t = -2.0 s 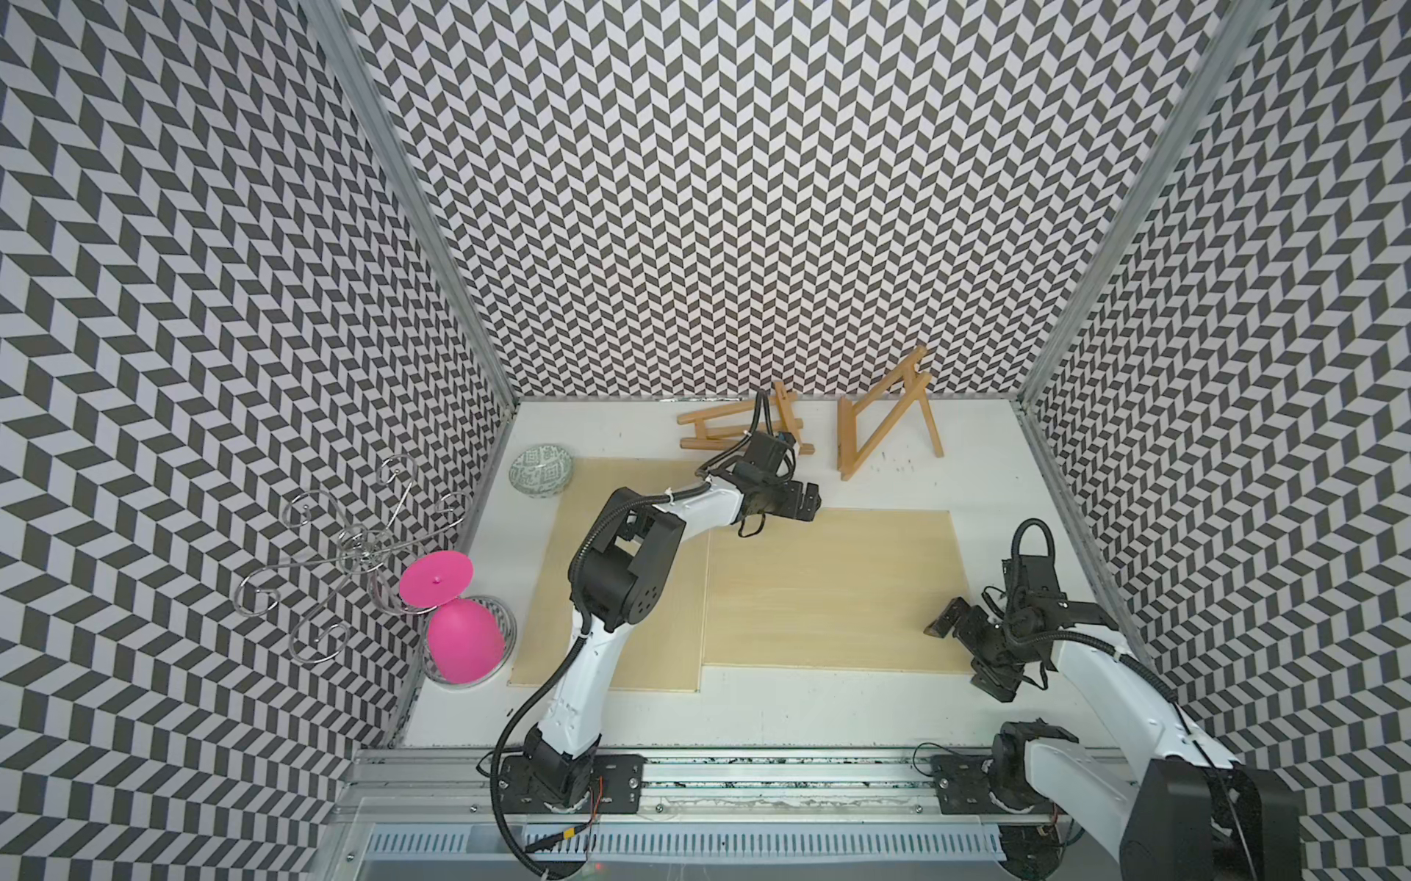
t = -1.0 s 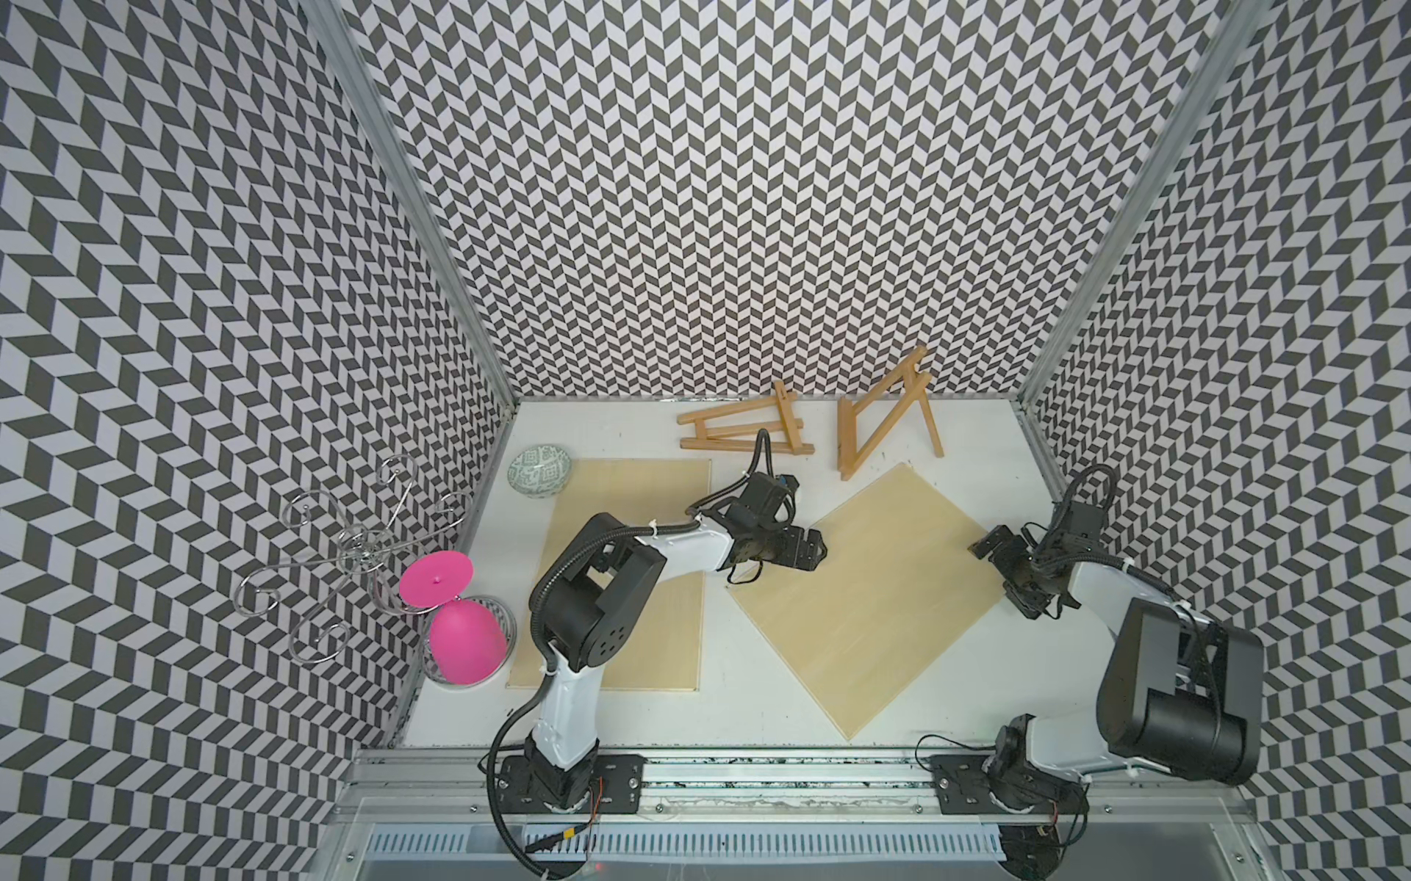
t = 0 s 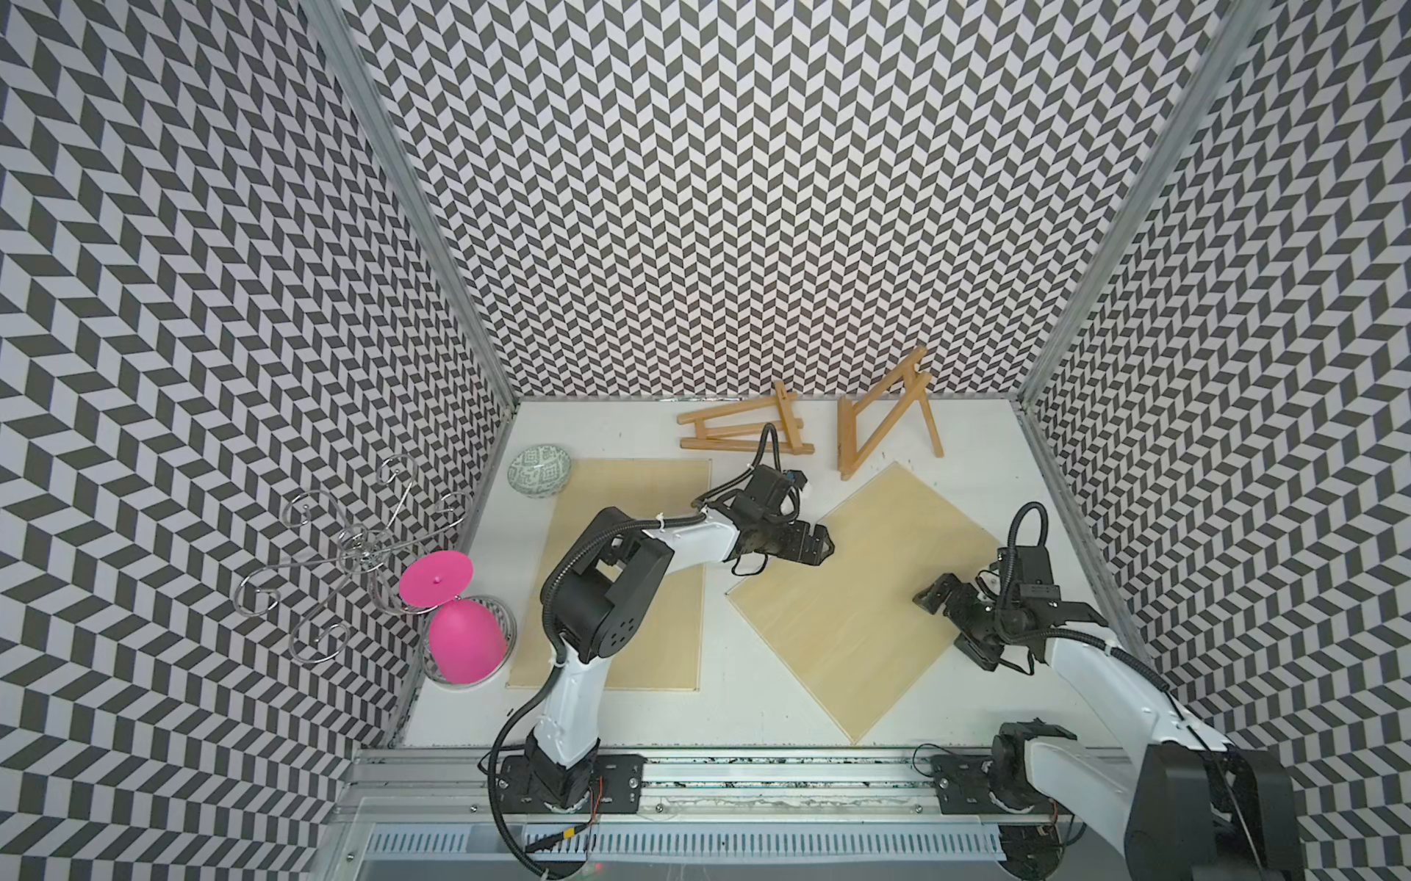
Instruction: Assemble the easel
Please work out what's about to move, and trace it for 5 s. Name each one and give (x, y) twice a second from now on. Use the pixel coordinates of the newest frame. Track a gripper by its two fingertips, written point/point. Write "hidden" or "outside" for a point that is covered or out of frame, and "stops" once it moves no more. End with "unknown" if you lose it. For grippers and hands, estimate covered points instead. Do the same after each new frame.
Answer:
light plywood board: (875, 581) (875, 578) (878, 580) (879, 581) (884, 585) (908, 601) stops
left gripper: (831, 537)/(820, 564) (829, 536)/(818, 562) (833, 538)/(822, 564) (832, 541)/(821, 570) (831, 553)/(817, 581) (845, 572)/(830, 599) (837, 568)/(826, 597) (832, 567)/(822, 597) (823, 563)/(814, 592) (808, 555)/(800, 586) (804, 563)/(797, 594)
right gripper: (915, 599)/(959, 648) (900, 612)/(937, 659) (899, 626)/(941, 670) (890, 638)/(937, 681) (879, 629)/(916, 676) (887, 603)/(919, 643) (900, 627)/(952, 662) (902, 637)/(952, 667) (900, 642)/(949, 670) (894, 640)/(942, 669) (892, 628)/(939, 660)

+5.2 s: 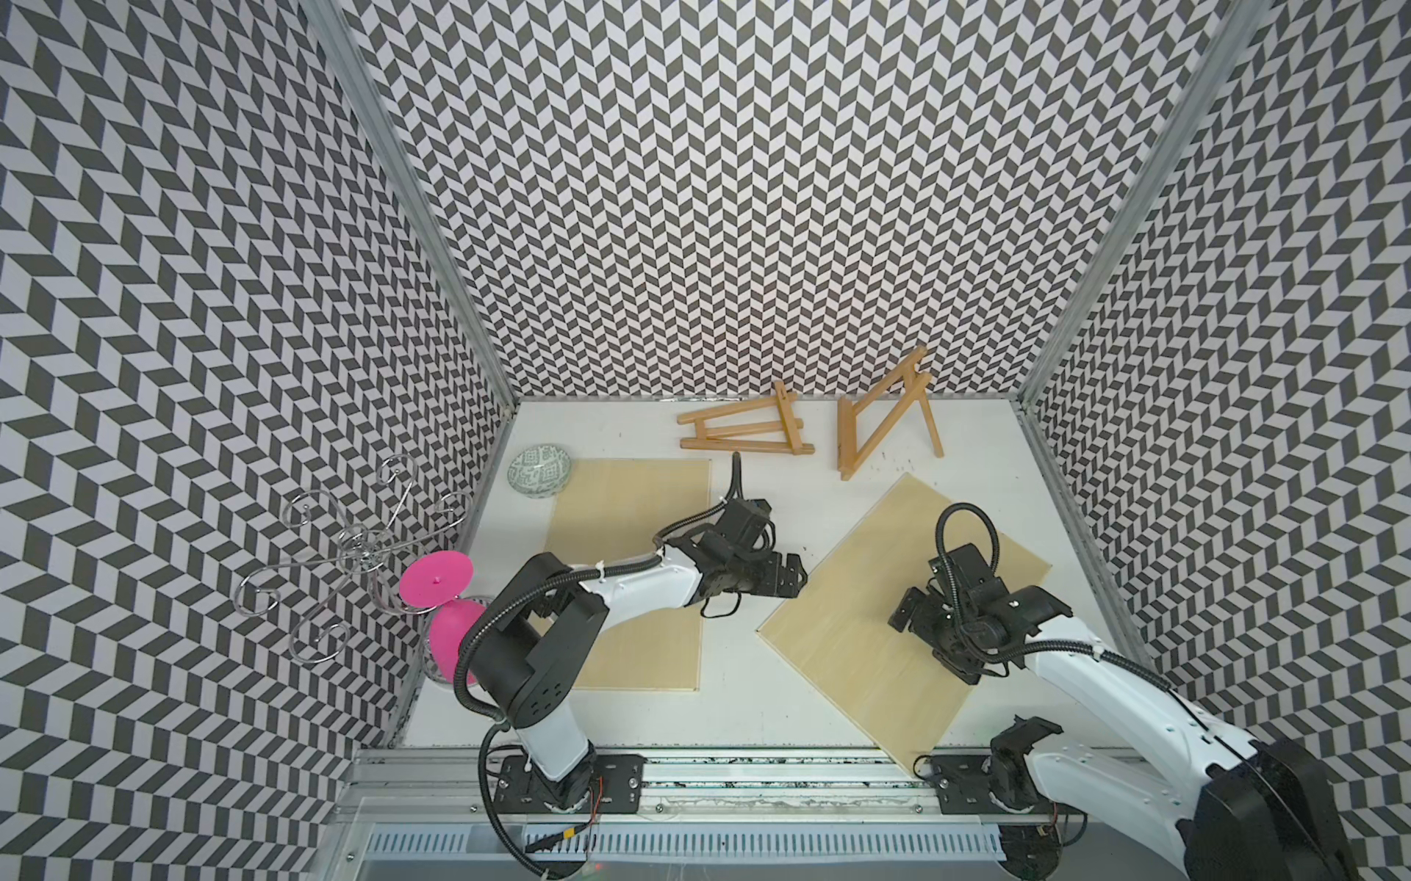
light plywood board: (908, 601) (910, 601) (901, 586) (882, 559) (882, 559) (882, 559) (877, 565) (860, 566) (840, 562) stops
left gripper: (802, 566)/(796, 597) (814, 623)/(807, 658) (806, 603)/(802, 636) (787, 563)/(787, 595) (796, 584)/(796, 617) (789, 586)/(789, 619) (789, 570)/(789, 600) (771, 548)/(773, 577) (749, 525)/(754, 554) (740, 520)/(747, 548) (739, 520)/(745, 548)
right gripper: (891, 623)/(937, 656) (936, 614)/(977, 653) (933, 611)/(975, 652) (921, 588)/(964, 630) (983, 500)/(1021, 544) (972, 493)/(1010, 533) (971, 518)/(1010, 561) (956, 543)/(988, 574) (929, 563)/(947, 584) (917, 572)/(925, 590) (915, 570)/(924, 588)

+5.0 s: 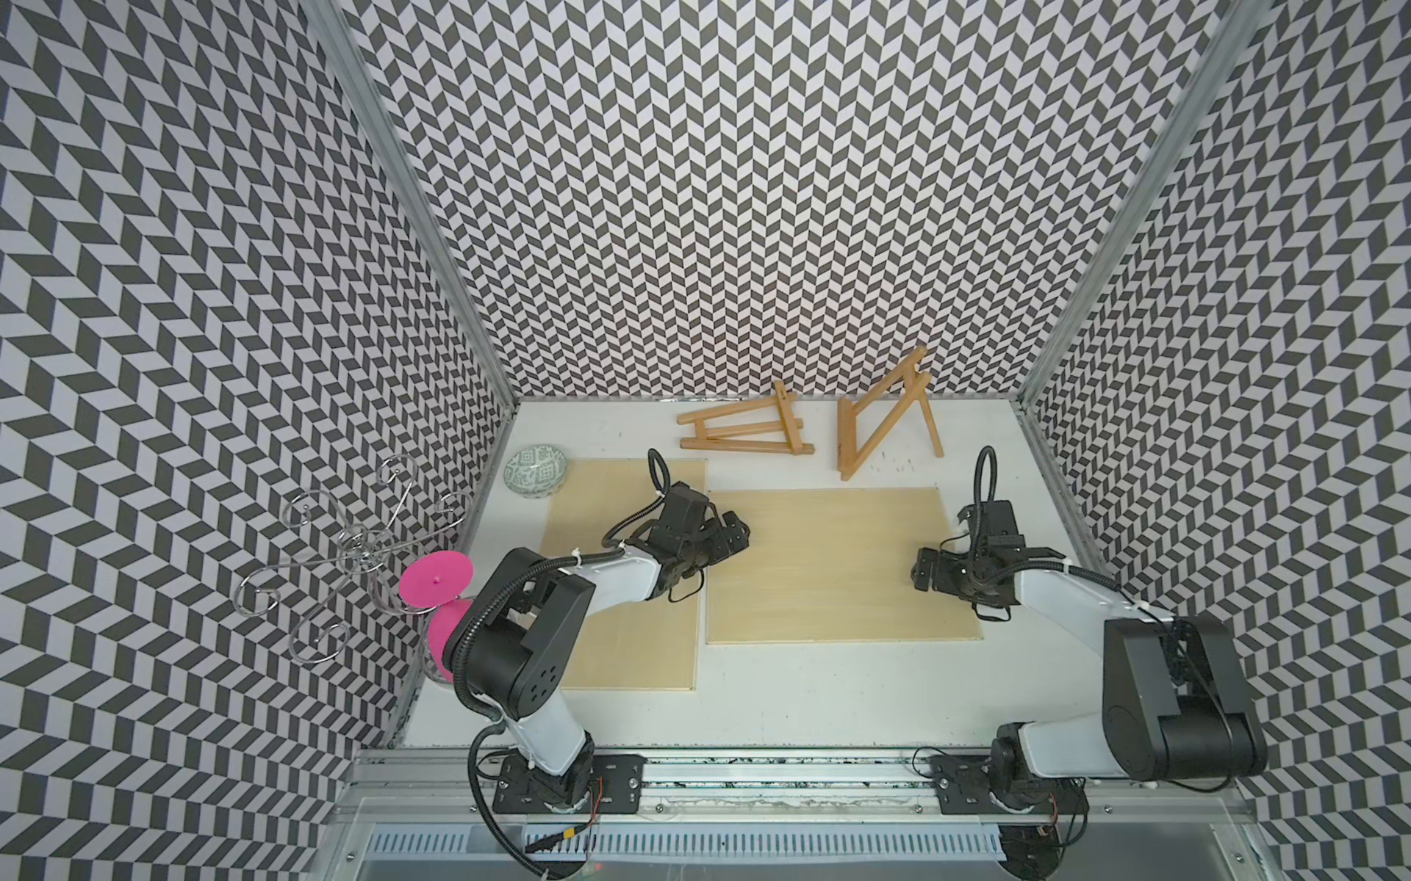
light plywood board: (833, 562) (828, 559) (823, 557) (819, 554) (816, 551) (816, 553) (797, 569) (787, 575) (773, 576) (754, 584) (744, 592)
left gripper: (739, 520)/(745, 548) (728, 516)/(736, 545) (718, 511)/(726, 542) (711, 509)/(719, 540) (710, 511)/(714, 540) (710, 515)/(712, 546) (694, 535)/(699, 563) (687, 540)/(693, 569) (675, 533)/(682, 560) (659, 526)/(667, 552) (651, 523)/(660, 551)
right gripper: (915, 570)/(924, 588) (909, 565)/(918, 584) (903, 559)/(912, 580) (898, 553)/(907, 575) (893, 548)/(904, 570) (893, 542)/(902, 564) (877, 542)/(887, 565) (868, 545)/(881, 566) (859, 558)/(877, 578) (847, 579)/(873, 598) (840, 595)/(871, 613)

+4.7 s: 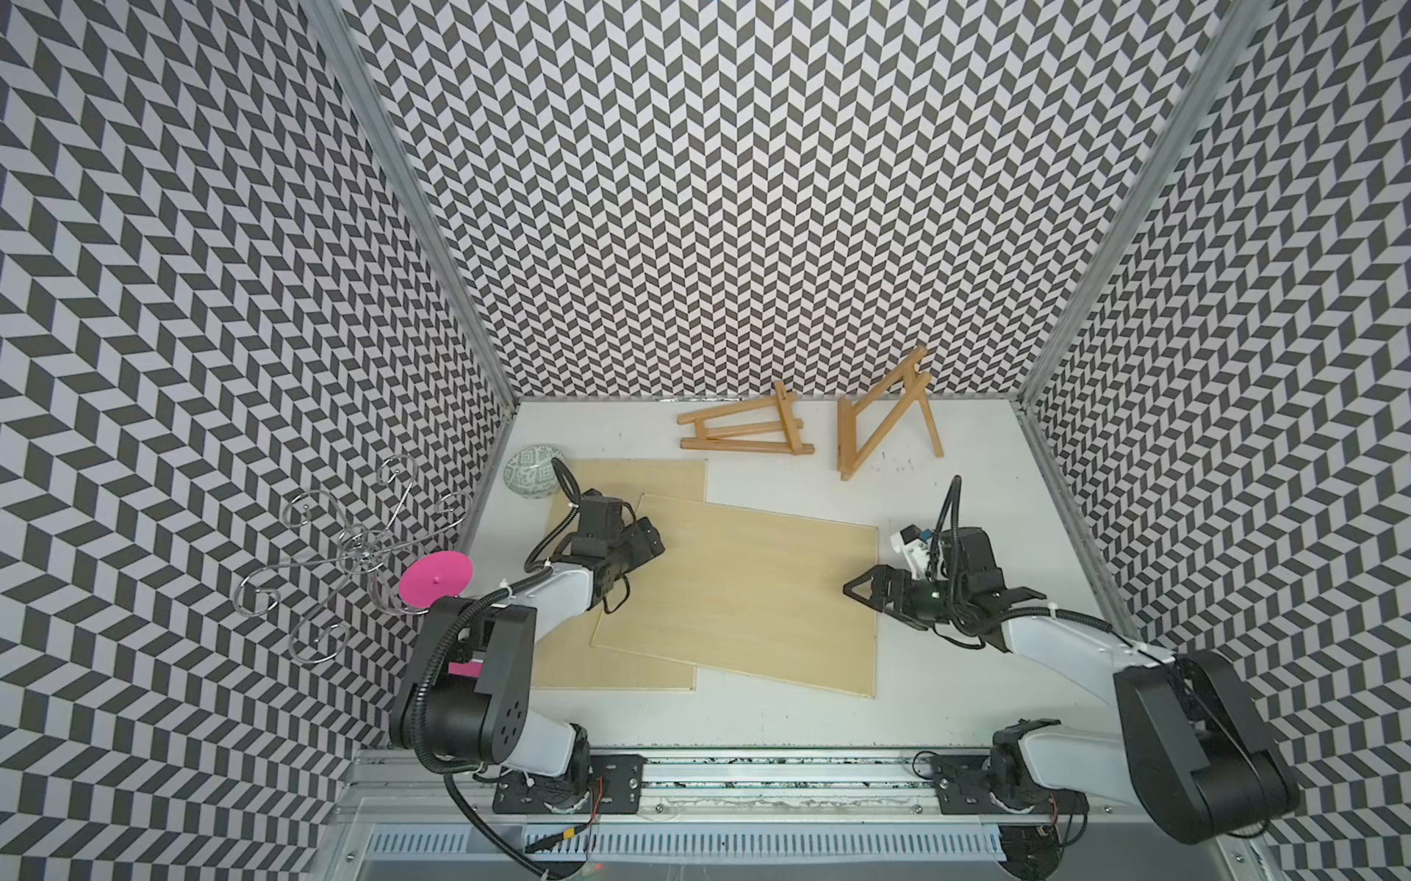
right gripper: (842, 588)/(871, 606) (839, 599)/(871, 618) (839, 596)/(872, 615) (844, 589)/(872, 613) (844, 587)/(870, 612) (840, 584)/(868, 608) (836, 582)/(867, 604) (832, 587)/(863, 609) (838, 576)/(864, 605) (840, 566)/(862, 586) (845, 554)/(863, 569)

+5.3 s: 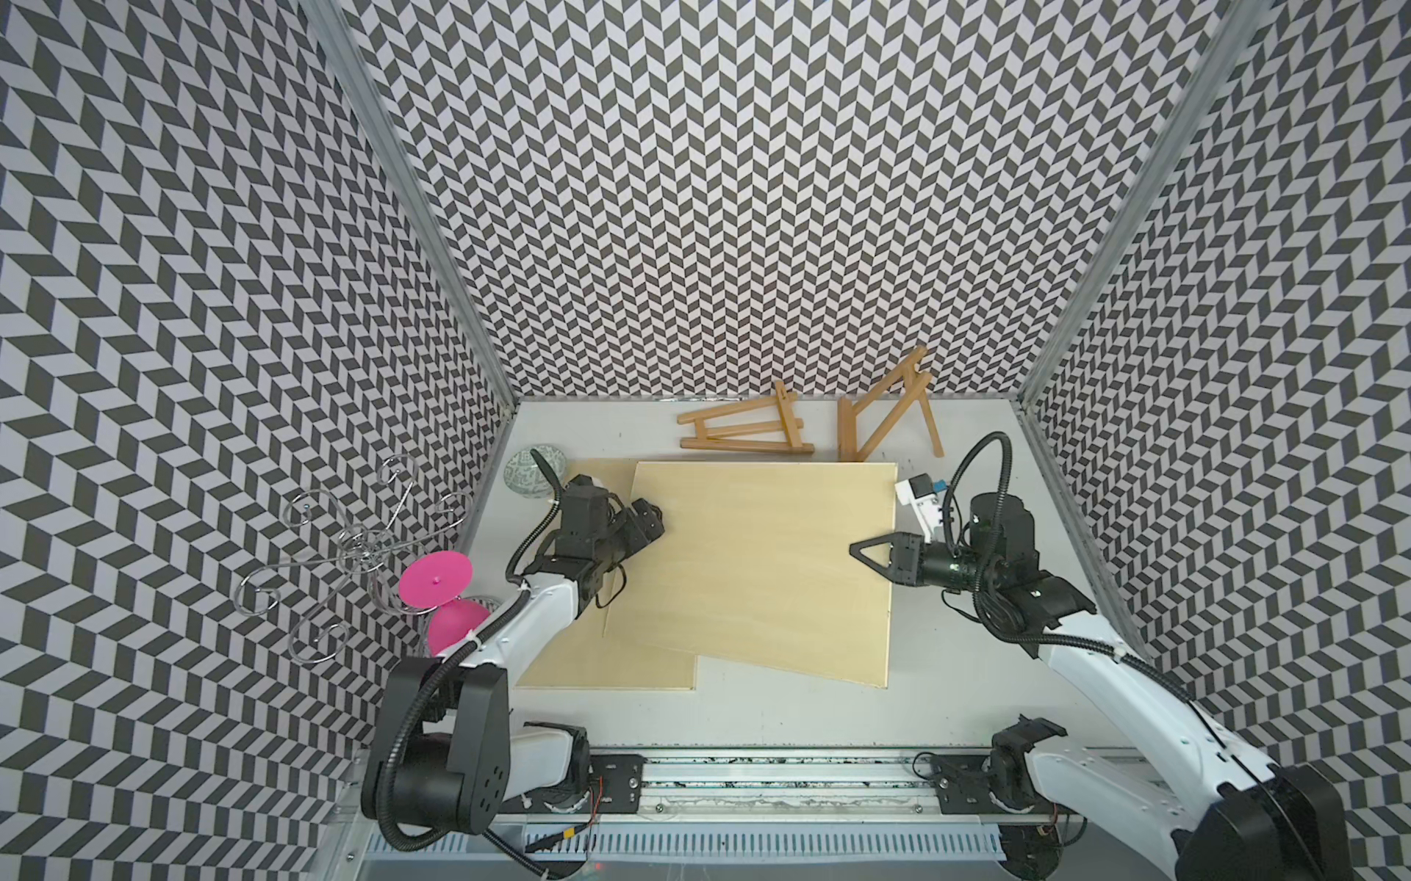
light plywood board: (754, 566) (757, 525) (739, 520) (730, 524) (732, 524) (726, 527) (721, 531) (712, 529) (701, 535) (699, 540) (694, 546)
left gripper: (653, 504)/(661, 533) (647, 423)/(649, 463) (620, 370)/(620, 412) (597, 383)/(591, 421) (617, 377)/(609, 416) (616, 377)/(607, 417) (615, 377)/(606, 418) (620, 374)/(611, 418) (628, 377)/(620, 421) (626, 385)/(617, 429) (622, 390)/(615, 434)
right gripper: (849, 546)/(864, 559) (849, 524)/(861, 537) (829, 544)/(842, 559) (820, 557)/(833, 570) (820, 564)/(833, 577) (815, 557)/(833, 555) (809, 551)/(833, 533) (785, 548)/(802, 526) (756, 551)/(776, 529) (721, 526)/(745, 511) (692, 515)/(712, 500)

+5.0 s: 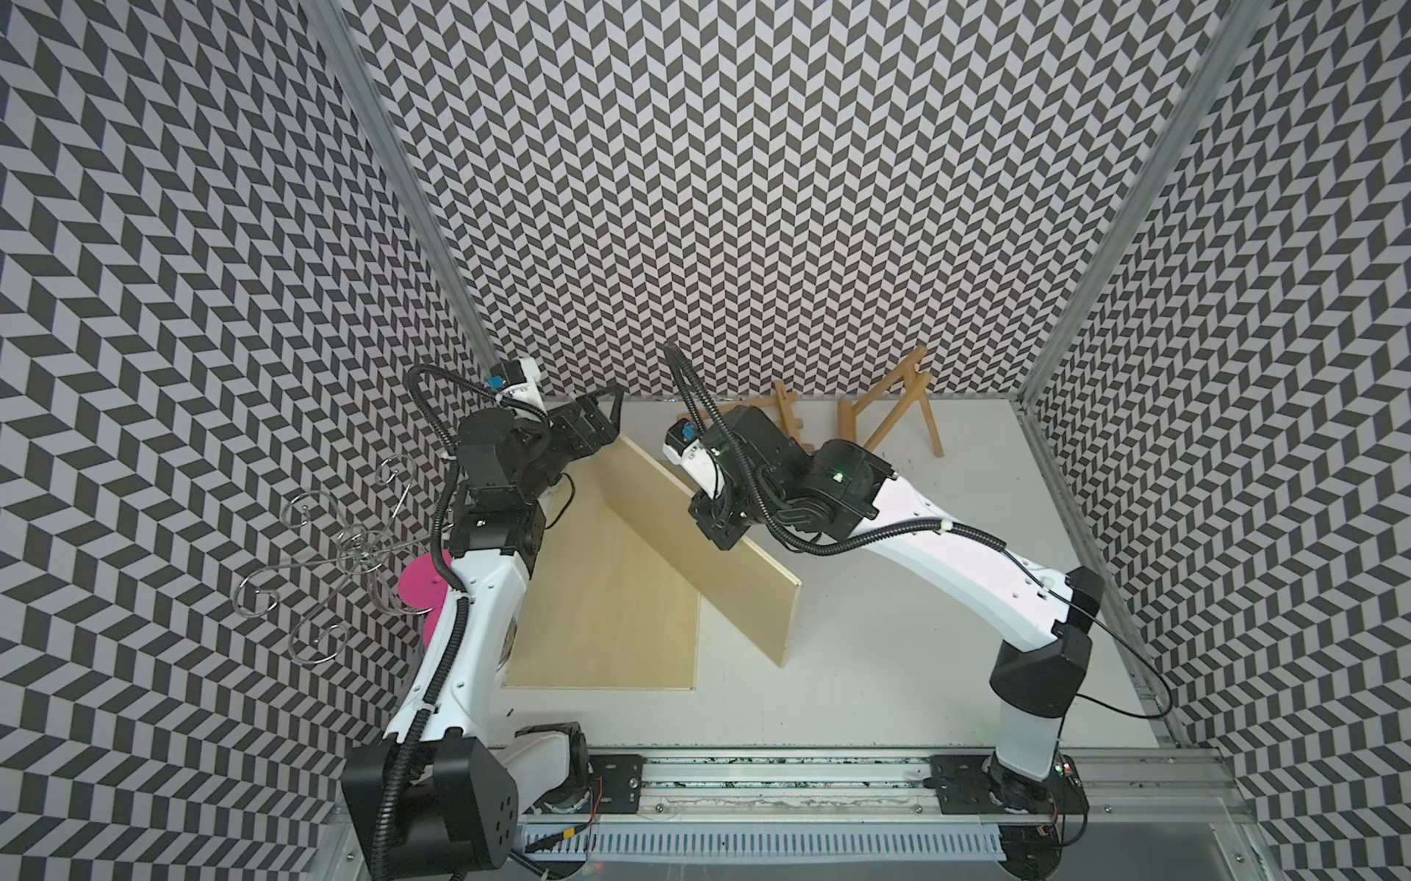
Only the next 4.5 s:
light plywood board: (694, 546) (699, 548) (765, 489) (860, 423) (876, 417) (891, 410) (902, 403) (913, 410) stops
left gripper: (622, 390)/(615, 434) (620, 390)/(615, 436) (648, 394)/(639, 440) (699, 418)/(688, 463) (710, 429)/(698, 472) (719, 439)/(706, 480) (721, 440)/(708, 480) (721, 440)/(708, 480) (721, 440)/(710, 480) (754, 429)/(750, 459)
right gripper: (692, 515)/(712, 500) (701, 511)/(719, 493) (787, 447)/(805, 436) (878, 396)/(893, 370) (890, 385)/(906, 360) (905, 375)/(922, 351) (930, 366)/(946, 344) (955, 379)/(968, 355) (972, 361)/(985, 328) (877, 413)/(873, 384)

